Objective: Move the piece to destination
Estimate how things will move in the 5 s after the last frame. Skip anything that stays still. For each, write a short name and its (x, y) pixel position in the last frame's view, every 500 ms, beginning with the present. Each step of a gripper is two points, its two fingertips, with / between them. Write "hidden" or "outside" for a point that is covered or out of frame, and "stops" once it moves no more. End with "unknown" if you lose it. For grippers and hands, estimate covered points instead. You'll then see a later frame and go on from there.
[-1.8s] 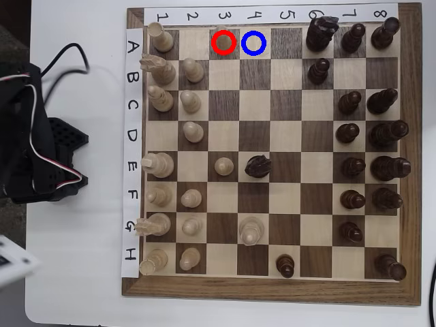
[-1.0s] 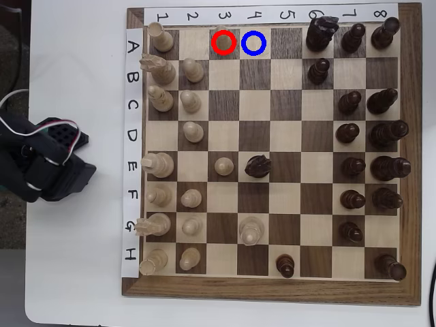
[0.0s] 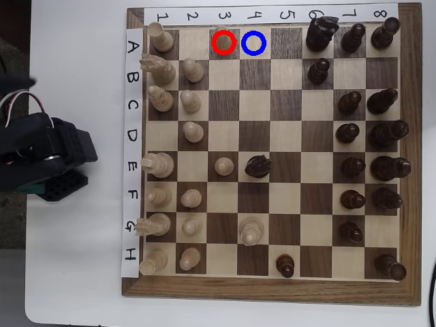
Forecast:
gripper: (59, 72)/(72, 114) (93, 60)/(109, 92) (105, 39)/(105, 39) (130, 15)/(132, 17) (148, 25)/(149, 26) (167, 55)/(168, 57) (182, 40)/(188, 54) (188, 28)/(200, 48) (196, 24)/(209, 45) (202, 16)/(220, 41) (217, 23)/(234, 48)

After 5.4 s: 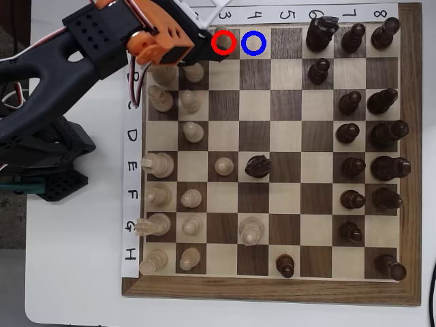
gripper: (210, 24)/(227, 49) (211, 19)/(230, 42) (215, 15)/(234, 38) (215, 17)/(234, 40) (215, 21)/(232, 43) (218, 24)/(232, 40) (220, 27)/(231, 41) (224, 23)/(235, 36) (224, 23)/(234, 35) stops

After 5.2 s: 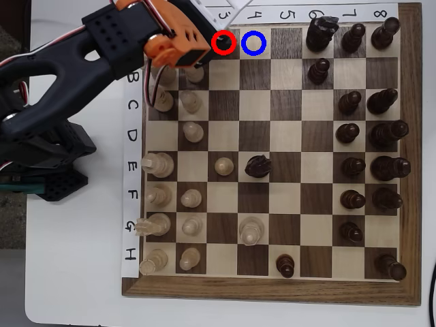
light wooden pawn: (223, 37) (229, 26) (237, 16) (245, 16) (250, 25) (255, 35) (251, 32) (253, 36) (254, 40) stops
gripper: (228, 25)/(233, 33) (231, 14)/(237, 22) (237, 4)/(243, 12) (244, 4)/(250, 13) (251, 12)/(257, 21) (259, 22)/(264, 31) (253, 19)/(259, 27) (256, 19)/(261, 27) (258, 31)/(263, 40) (257, 32)/(263, 40) (254, 31)/(270, 51)

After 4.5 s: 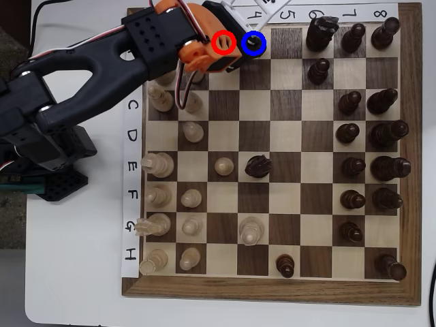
gripper: (257, 32)/(263, 40) (254, 31)/(270, 51) (249, 32)/(273, 58) (226, 17)/(248, 38) (154, 79)/(154, 79) outside outside outside (56, 318)/(56, 318) (63, 293)/(63, 293) (54, 287)/(54, 287)

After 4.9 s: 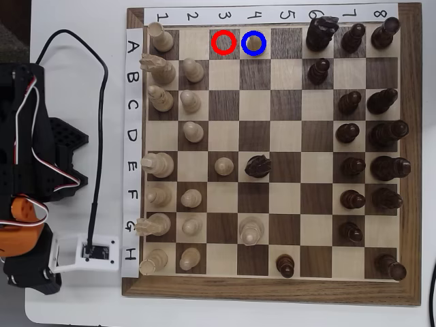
gripper: (57, 291)/(57, 291) (51, 281)/(51, 281) (52, 281)/(52, 281) (47, 281)/(47, 281) stops

